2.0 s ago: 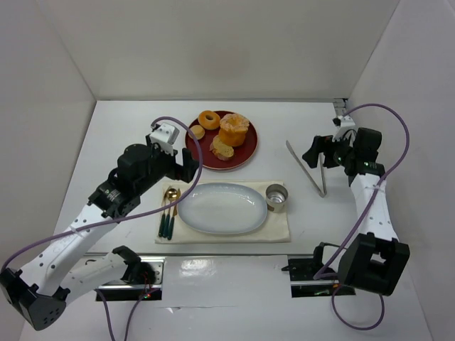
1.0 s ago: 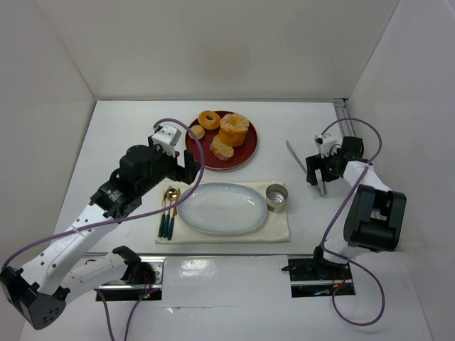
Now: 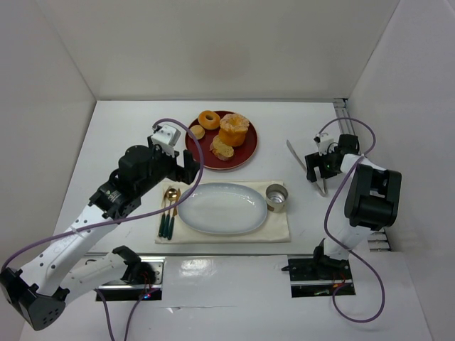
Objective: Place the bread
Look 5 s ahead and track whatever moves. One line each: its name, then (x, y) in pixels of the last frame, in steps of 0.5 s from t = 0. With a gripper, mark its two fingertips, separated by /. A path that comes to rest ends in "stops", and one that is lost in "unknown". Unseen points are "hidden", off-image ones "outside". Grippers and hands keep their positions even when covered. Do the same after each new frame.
metal tongs: (312, 166) (314, 164) (315, 155) (311, 132) (260, 149) (250, 154) (245, 157) stops
right gripper: (311, 181)/(326, 178) (315, 180)/(324, 178) (318, 170)/(326, 167) (316, 148)/(324, 143) (266, 159)/(269, 150) (257, 165)/(259, 156) (249, 166)/(252, 158) (247, 166)/(249, 158) (246, 167)/(249, 158) (244, 167)/(248, 158) (240, 166)/(245, 158)

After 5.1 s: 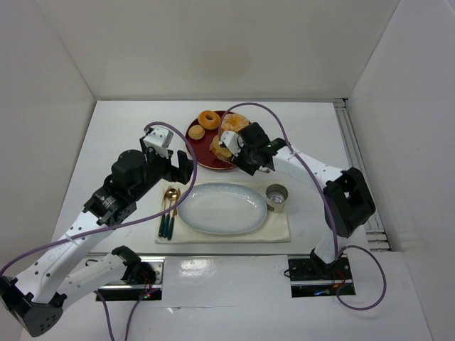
metal tongs: (241, 158) (242, 159) (244, 161) (244, 161) (244, 160) (244, 160) (244, 161) (244, 169) (251, 199) (259, 215) (261, 216)
bread slice: (222, 148) (223, 148) (224, 148) (224, 147) (224, 147) (223, 146) (216, 147) (208, 155) (211, 195) (221, 216) (222, 218)
right gripper: (238, 166)/(244, 158) (237, 166)/(243, 158) (237, 167)/(244, 160) (238, 167)/(244, 160) (239, 167)/(244, 160) (240, 166)/(245, 161) (243, 167)/(245, 162) (250, 174)/(252, 169) (263, 204)/(262, 197) (269, 219)/(268, 211) (268, 222)/(268, 209)

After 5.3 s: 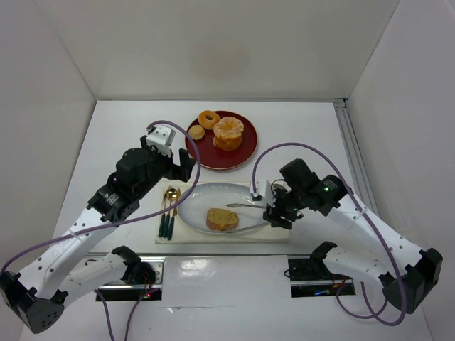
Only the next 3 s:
metal tongs: (262, 217) (260, 195) (287, 149) (308, 146) (312, 155) (314, 161) (314, 161)
right gripper: (268, 224)/(267, 208) (267, 204)/(270, 190) (287, 161)/(296, 151) (308, 162)/(319, 157) (313, 170)/(324, 167) (312, 174)/(327, 171) (314, 165)/(332, 164)

